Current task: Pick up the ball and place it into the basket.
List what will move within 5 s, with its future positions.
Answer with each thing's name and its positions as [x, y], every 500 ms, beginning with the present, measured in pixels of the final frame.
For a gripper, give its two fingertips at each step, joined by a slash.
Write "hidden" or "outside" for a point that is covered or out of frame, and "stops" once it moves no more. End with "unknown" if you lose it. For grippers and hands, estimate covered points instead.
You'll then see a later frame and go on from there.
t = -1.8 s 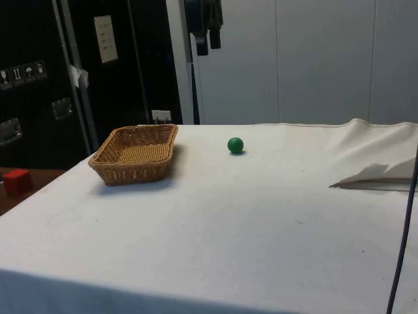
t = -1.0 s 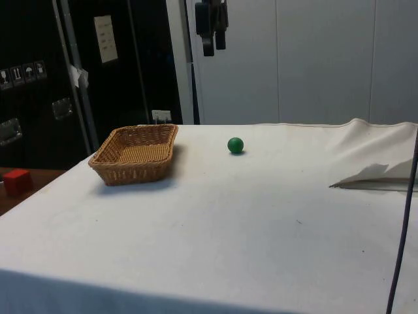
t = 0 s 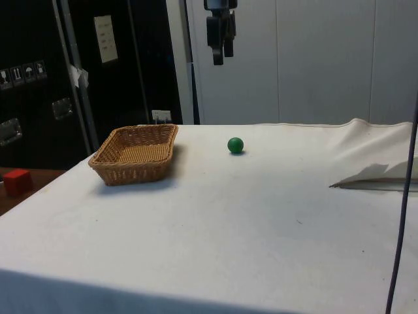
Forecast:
robot gripper: [218, 63]/[229, 55] [222, 75]/[232, 67] [226, 86]/[236, 78] [229, 96]/[239, 89] [231, 105]/[241, 97] [231, 117]/[242, 109] [229, 129]/[240, 122] [229, 138]/[239, 129] [230, 145]/[240, 134] [229, 150]/[240, 138] [228, 151]/[239, 139]

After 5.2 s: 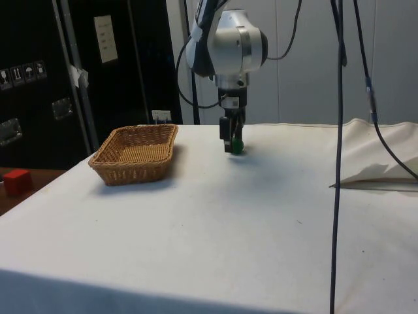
green ball: [236, 145] [236, 145] [231, 135] [223, 121] [215, 106] [206, 91] [190, 83] [170, 88] [150, 93] [135, 114] [127, 135]
robot gripper: [228, 151]/[238, 139] [231, 151]/[238, 143] [225, 141]/[233, 132] [217, 127]/[225, 119] [208, 112]/[217, 104] [198, 97]/[208, 89] [182, 89]/[193, 80] [161, 94]/[173, 85] [140, 99]/[153, 90] [125, 120]/[137, 111] [119, 142]/[131, 132]

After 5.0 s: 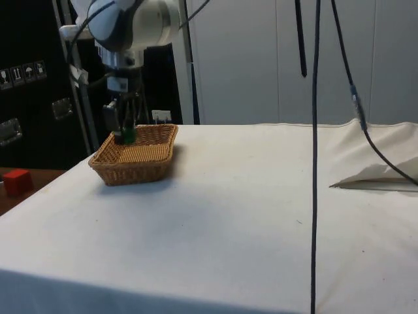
green ball: [127, 135] [127, 151] [126, 162] stops
robot gripper: [119, 142]/[131, 132] [118, 158]/[129, 147] [118, 169]/[129, 158] [114, 170]/[131, 156] [112, 164]/[130, 151] [109, 149]/[129, 137] [108, 130]/[128, 119] [115, 114]/[135, 104] [129, 98]/[148, 90] [143, 84]/[161, 76] [158, 70]/[174, 64]

